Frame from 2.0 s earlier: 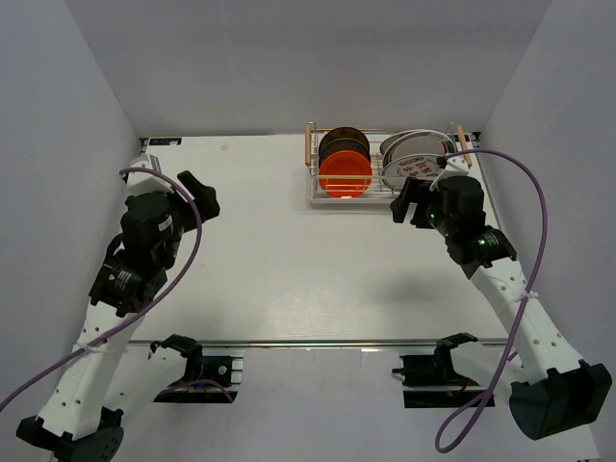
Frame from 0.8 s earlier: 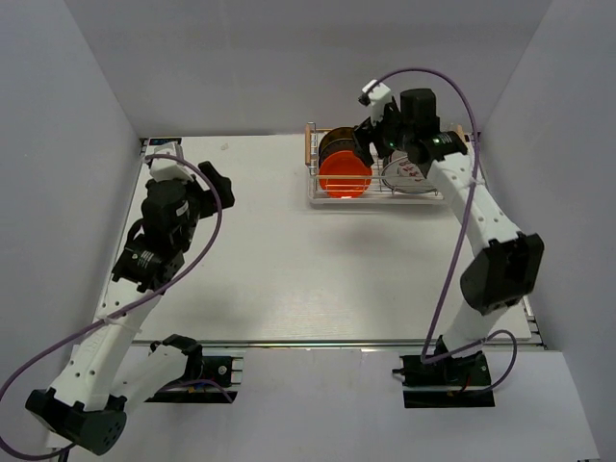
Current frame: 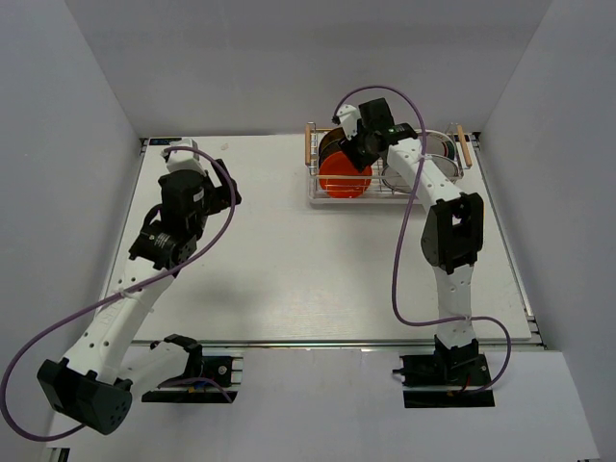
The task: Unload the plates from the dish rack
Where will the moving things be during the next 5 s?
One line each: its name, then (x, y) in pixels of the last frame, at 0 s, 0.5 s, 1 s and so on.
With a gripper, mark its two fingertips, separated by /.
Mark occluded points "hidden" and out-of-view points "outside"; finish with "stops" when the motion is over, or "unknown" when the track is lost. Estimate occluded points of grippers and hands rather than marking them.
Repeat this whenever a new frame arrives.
orange plate: (346, 174) (346, 174) (346, 170) (348, 149) (346, 133) (326, 182) (309, 199) (291, 198) (261, 217) (261, 228) (261, 230)
robot's left gripper: (199, 190)/(233, 181) (200, 191)/(233, 182) (200, 191)/(233, 182) (199, 190)/(232, 180) (209, 186)/(242, 179) (266, 185)/(291, 186) (294, 203)/(294, 203) (264, 202)/(264, 202) (244, 223)/(244, 223) (238, 238)/(245, 234) (227, 241)/(247, 230)
robot's right gripper: (355, 166)/(367, 155) (362, 159)/(364, 157) (363, 157)/(364, 156) (371, 134)/(371, 133) (378, 115)/(379, 115) (349, 194)/(350, 194) (340, 202)/(342, 202) (350, 192)/(377, 194) (360, 190)/(389, 191) (360, 187)/(389, 185) (359, 174)/(388, 167)

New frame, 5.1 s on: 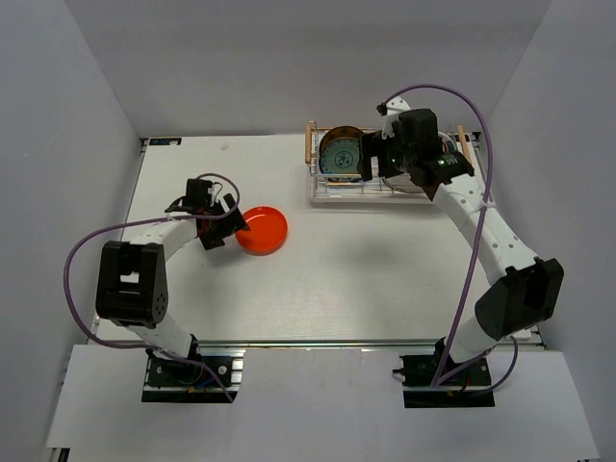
blue-green patterned plate: (345, 161) (345, 161) (345, 161) (345, 161) (345, 160) (345, 158) (348, 137) (347, 130) (320, 202) (305, 207) (291, 206)
robot's left gripper: (224, 242)/(248, 228) (196, 195)/(222, 179) (189, 202)/(216, 185) (188, 202)/(215, 184) (188, 201)/(215, 184) (189, 199)/(216, 182) (189, 197)/(216, 180) (217, 182)/(243, 174) (258, 196)/(276, 195) (280, 209)/(280, 209) (263, 209)/(263, 209)
robot's right gripper: (359, 167)/(388, 159) (349, 150)/(375, 137) (353, 161)/(375, 149) (359, 163)/(372, 156) (367, 157)/(368, 156) (368, 153)/(369, 152) (377, 129)/(377, 128) (379, 125)/(379, 125) (345, 210)/(345, 210) (330, 216)/(330, 216) (329, 211)/(352, 211)

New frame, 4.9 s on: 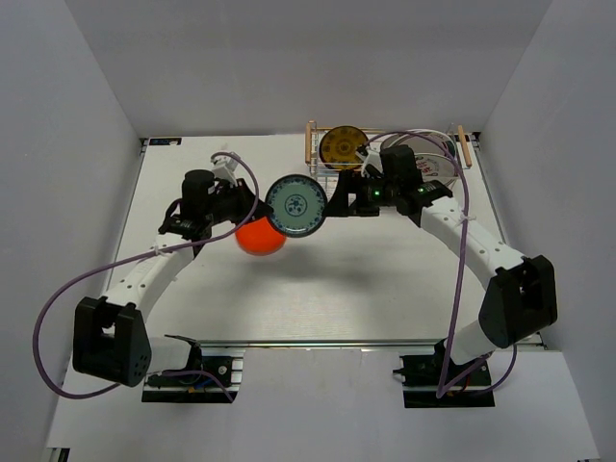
blue-green patterned plate: (296, 205) (272, 209) (262, 219) (259, 224) stops
robot's left gripper: (271, 208)/(271, 208) (248, 214)/(248, 214) (242, 226)/(242, 226) (237, 229)/(245, 225) (227, 233)/(253, 220) (205, 187)/(234, 175) (207, 188)/(237, 177) (209, 188)/(239, 178) (210, 188)/(240, 179) (214, 188)/(243, 179) (214, 184)/(243, 176)
robot's right gripper: (323, 212)/(345, 212) (347, 208)/(375, 207) (355, 209)/(385, 209) (358, 210)/(387, 208) (360, 201)/(390, 195) (357, 151)/(385, 136) (356, 147)/(377, 132) (356, 142)/(372, 132) (361, 136)/(363, 134) (365, 127)/(366, 126) (381, 99)/(382, 98)

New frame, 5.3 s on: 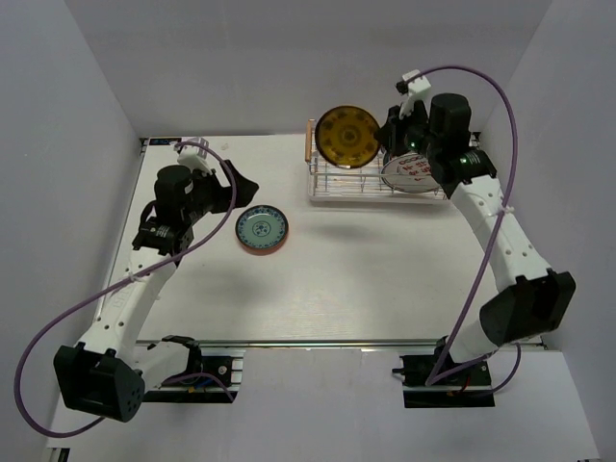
yellow patterned plate: (347, 137) (311, 198) (300, 209) (282, 208) (258, 220) (257, 224) stops
robot's left gripper: (230, 189)/(257, 185) (263, 202)/(282, 200) (276, 207)/(276, 207) (253, 209)/(253, 209) (237, 224)/(237, 224) (232, 229)/(242, 223) (224, 230)/(250, 216) (216, 218)/(243, 204) stops
robot's right gripper: (375, 134)/(375, 134) (337, 196)/(337, 196) (324, 205)/(325, 205) (325, 199)/(346, 200) (347, 195)/(374, 196) (359, 198)/(388, 197) (386, 178)/(414, 159) (406, 169)/(425, 143) (417, 169)/(432, 148) (425, 160)/(429, 153) (430, 151)/(432, 148)

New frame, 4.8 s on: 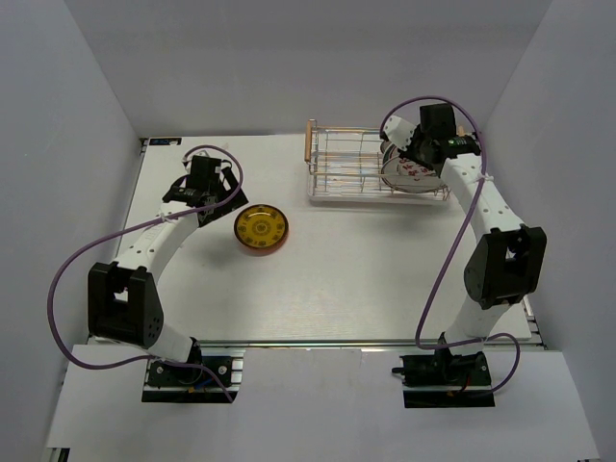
white plate with red characters: (415, 173) (420, 153) (413, 121) (365, 138) (311, 173) (285, 182) (193, 191) (181, 217) (182, 227) (182, 231) (182, 232)
robot's left gripper: (215, 216)/(242, 202) (216, 213)/(244, 199) (218, 197)/(245, 184) (239, 180)/(264, 176) (262, 187)/(280, 185) (263, 192)/(263, 192) (180, 210)/(181, 210) (170, 234)/(170, 234) (171, 249)/(175, 240) (165, 264)/(177, 236) (162, 225)/(177, 199)
robot's right gripper: (428, 157)/(430, 152) (435, 141)/(435, 140) (450, 104)/(451, 103) (384, 136)/(385, 136) (341, 180)/(341, 181) (324, 183)/(339, 190) (356, 175)/(381, 181) (380, 177)/(409, 182) (411, 168)/(443, 162) (431, 149)/(461, 133) (435, 149)/(460, 129)

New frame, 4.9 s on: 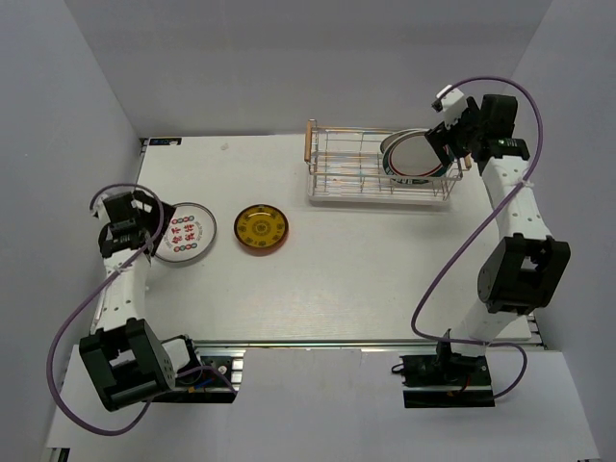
white plate with green rim: (419, 159) (419, 159) (419, 159) (419, 158) (419, 153) (424, 135) (427, 114) (387, 122) (323, 161) (289, 187) (263, 185)
robot's left gripper: (159, 236)/(173, 209) (175, 191)/(195, 176) (175, 188)/(195, 174) (170, 189)/(191, 174) (170, 189)/(191, 174) (170, 190)/(191, 176) (175, 190)/(196, 177) (187, 190)/(205, 180) (231, 187)/(244, 183) (258, 202)/(262, 200) (245, 202)/(245, 202)
robot's right gripper: (436, 150)/(461, 129) (430, 148)/(452, 129) (430, 149)/(445, 135) (441, 140)/(444, 137) (444, 137)/(445, 136) (454, 118)/(455, 117) (461, 103)/(462, 102) (437, 99)/(437, 99) (348, 171)/(348, 171) (324, 183)/(325, 183) (322, 183)/(340, 190)

